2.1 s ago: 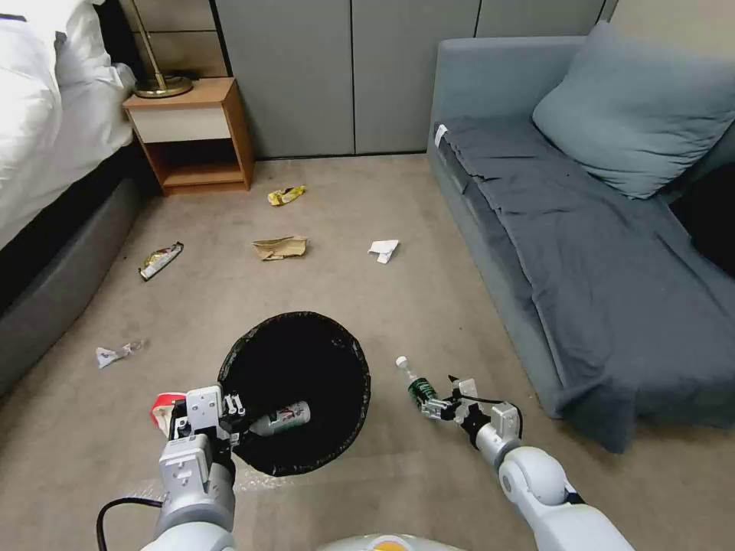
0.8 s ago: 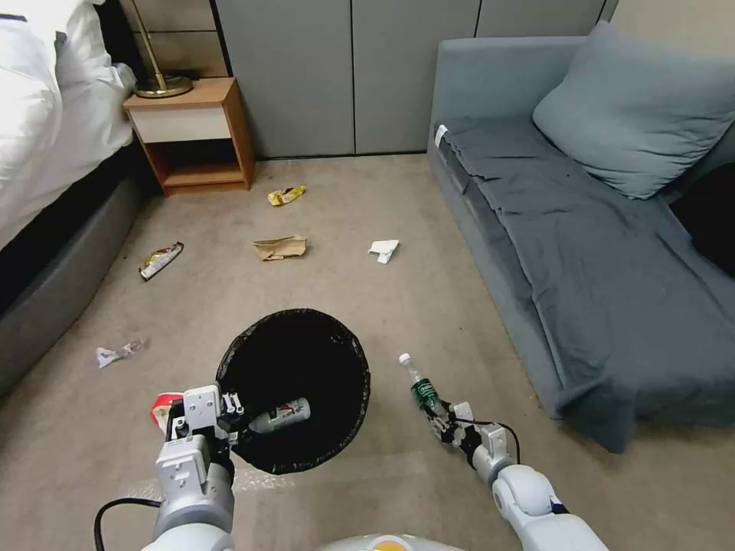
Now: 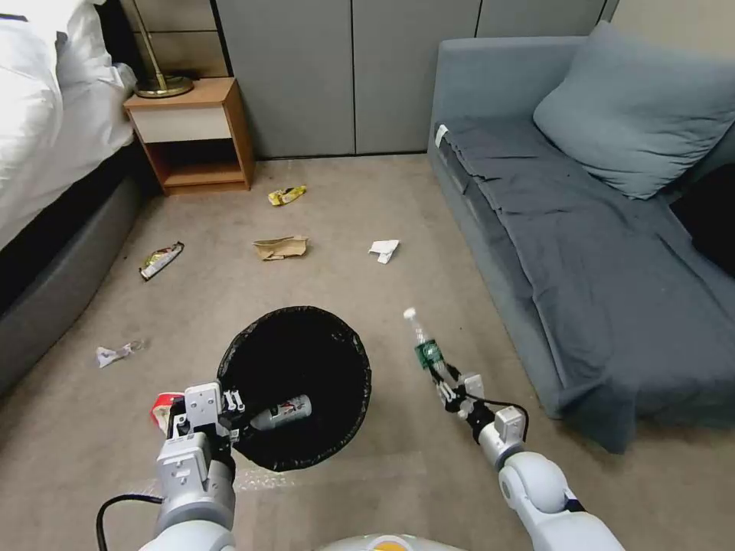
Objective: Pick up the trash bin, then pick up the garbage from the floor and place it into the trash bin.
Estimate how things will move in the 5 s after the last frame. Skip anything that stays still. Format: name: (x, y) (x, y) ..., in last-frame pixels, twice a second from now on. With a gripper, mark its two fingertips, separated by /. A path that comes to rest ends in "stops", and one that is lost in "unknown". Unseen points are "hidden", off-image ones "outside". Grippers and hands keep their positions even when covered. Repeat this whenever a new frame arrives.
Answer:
black trash bin: (294, 388) (297, 390) (308, 395) (311, 396) (313, 398) (311, 400) (308, 402) (301, 401) (298, 394) stops
clear bottle with green label: (427, 349) (410, 278) (327, 329) (310, 347) (296, 365) (292, 385) (288, 405) (283, 406) (280, 401) stops
crumpled white tissue: (384, 250) (384, 250) (384, 250) (384, 250) (384, 250) (384, 250) (384, 250) (384, 250) (384, 250) (384, 255) (385, 280)
brown paper bag: (280, 248) (280, 248) (280, 248) (280, 248) (280, 248) (280, 248) (280, 248) (280, 248) (280, 248) (279, 252) (271, 277)
bottle with white and red label: (281, 413) (284, 416) (295, 418) (297, 420) (298, 423) (296, 426) (293, 430) (286, 428) (284, 421) stops
robot's left gripper: (224, 373)/(224, 373) (228, 375)/(228, 375) (239, 377)/(240, 377) (245, 381)/(246, 381) (244, 379)/(245, 379) (241, 379)/(241, 379) (242, 385)/(242, 385) (235, 386)/(236, 386) (229, 377)/(230, 377) stops
robot's right gripper: (443, 366)/(432, 369) (430, 300)/(415, 306) (361, 346)/(346, 361) (332, 367)/(318, 382) (338, 374)/(311, 404) (361, 365)/(317, 417) (401, 290)/(341, 337) (482, 283)/(412, 306) (474, 313)/(410, 331) stops

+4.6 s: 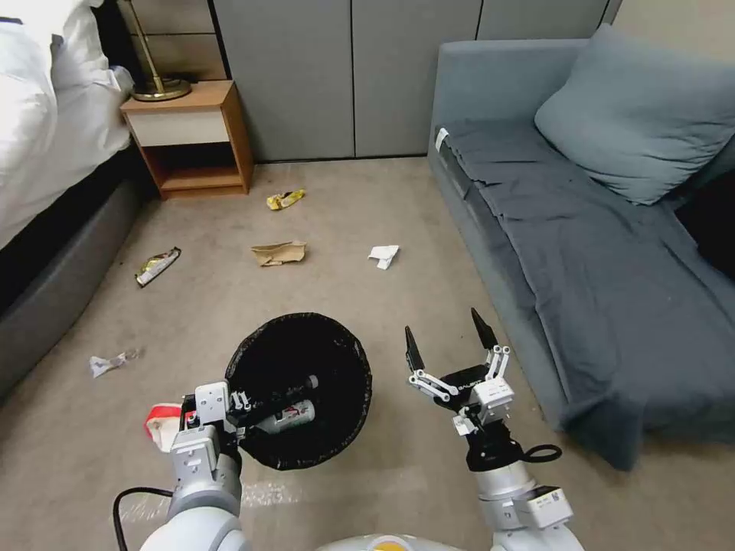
crumpled white tissue: (384, 256) (385, 286) (386, 315) (388, 339) (390, 355) (390, 362) stops
brown paper bag: (279, 253) (269, 283) (259, 313) (251, 338) (245, 354) (243, 360) stops
robot's right gripper: (472, 313)/(409, 330) (471, 312)/(407, 330) (469, 312)/(406, 331) (467, 313)/(403, 333) (463, 311)/(399, 333) (465, 265)/(403, 284) (432, 289)/(380, 304) (426, 335)/(380, 348) (421, 346)/(380, 358) (409, 344)/(373, 349) (410, 334)/(376, 341)

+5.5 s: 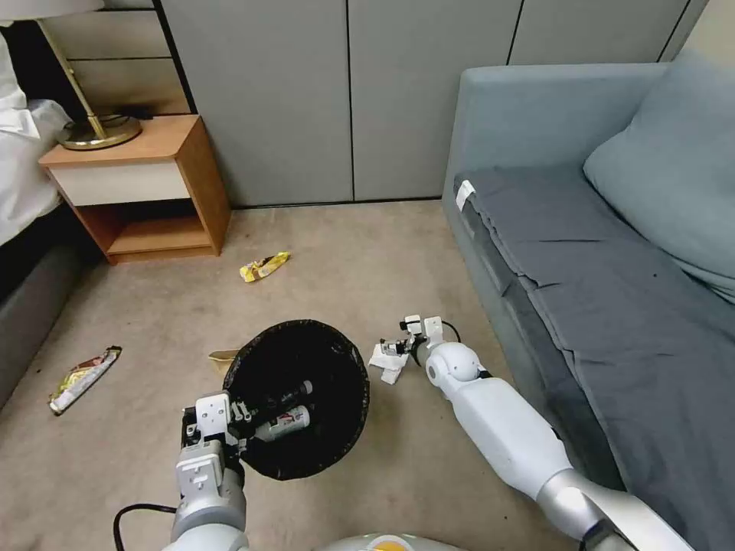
crumpled white tissue: (390, 362) (390, 362) (390, 362) (389, 362) (392, 359) (401, 354) (410, 349) (421, 303) (371, 249) (315, 315) (303, 364)
robot's right gripper: (415, 334)/(382, 341) (417, 341)/(384, 346) (417, 349)/(385, 354) (418, 358)/(386, 364) (417, 360)/(391, 365) (411, 360)/(402, 362) (412, 354)/(412, 354) (422, 303)/(422, 303) (369, 256)/(369, 256) (313, 317)/(313, 317) (296, 387)/(296, 387)

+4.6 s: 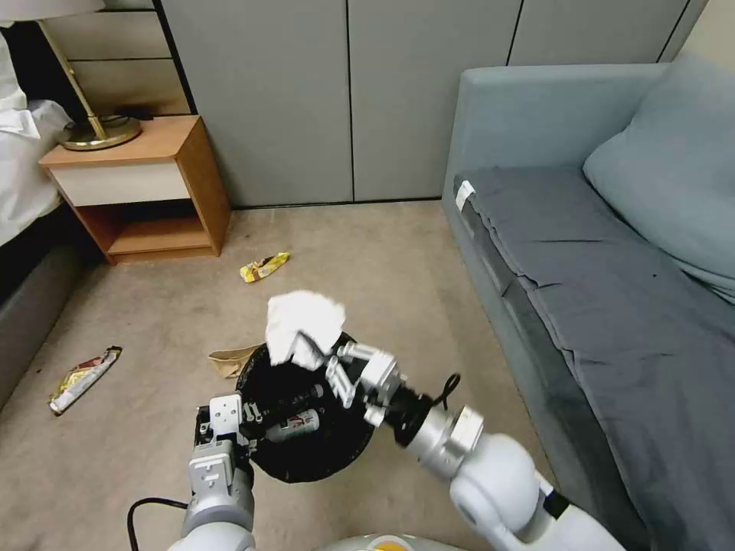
black trash bin: (307, 403) (307, 399) (308, 397) (312, 397) (313, 398) (310, 400) (308, 403) (305, 401) (303, 396) (301, 391) (301, 389)
clear bottle with green label: (287, 405) hidden hidden (294, 399) (293, 400) (291, 403) (288, 407) (286, 405) (285, 399) (284, 393) (284, 390)
crumpled white tissue: (304, 328) (303, 374) (305, 403) (317, 413) (323, 419) (320, 421) (315, 425) (314, 423) (314, 417) (314, 411) (314, 409)
brown paper bag: (243, 360) (243, 360) (243, 360) (243, 360) (243, 360) (243, 360) (243, 360) (248, 358) (256, 355) (264, 351) hidden
robot's right gripper: (303, 339)/(302, 339) (298, 394)/(298, 395) (314, 403)/(308, 412) (342, 387)/(309, 414) (344, 378)/(298, 407) (339, 359)/(289, 393) (333, 339)/(279, 380) (429, 262)/(361, 292) (469, 299)/(404, 313) (474, 306)/(411, 315) (467, 305)/(405, 317)

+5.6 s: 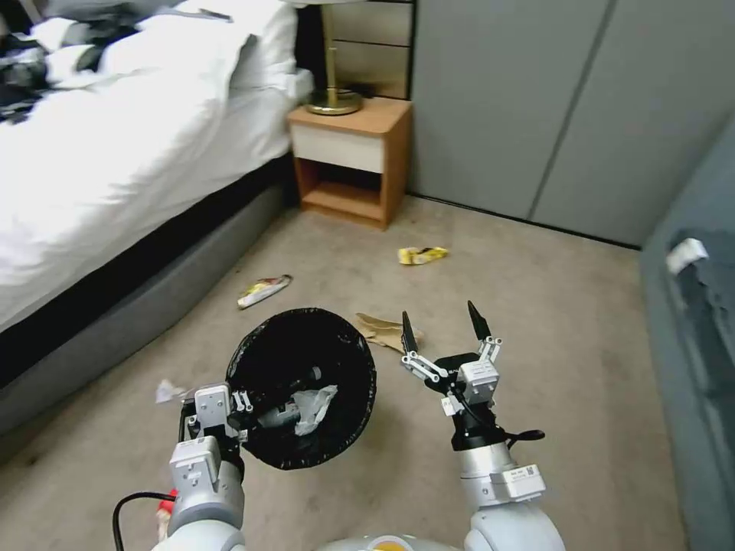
brown paper bag: (387, 333) (431, 337) (431, 337) (432, 340) (436, 368) (439, 386) stops
robot's right gripper: (468, 305)/(406, 316) (468, 303)/(405, 314) (469, 302)/(406, 313) (470, 302)/(407, 312) (472, 301)/(408, 312) (470, 297)/(406, 310) (486, 292)/(434, 316) (465, 369)/(442, 410) (461, 365)/(439, 400) (458, 368)/(434, 396) (457, 378)/(432, 402)

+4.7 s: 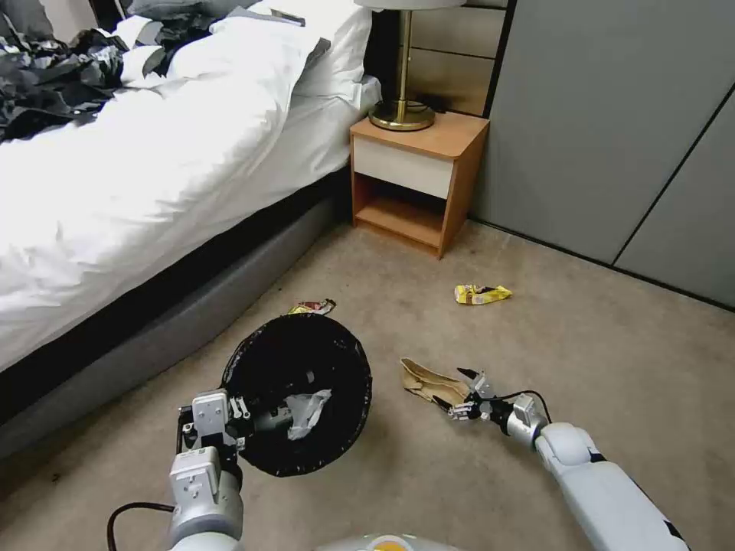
brown paper bag: (438, 388) (436, 388) (437, 386) (439, 378) (428, 329) (383, 270) (303, 347) (299, 370) (306, 389) (315, 404) (318, 410)
robot's right gripper: (458, 370)/(434, 397) (457, 382)/(432, 405) (450, 383)/(440, 392) (447, 386)/(447, 386) (447, 329)/(447, 329) (397, 276)/(396, 277) (320, 361)/(320, 361) (320, 373)/(320, 374) (332, 373)/(311, 398) (352, 363)/(311, 413) (367, 334)/(320, 382)

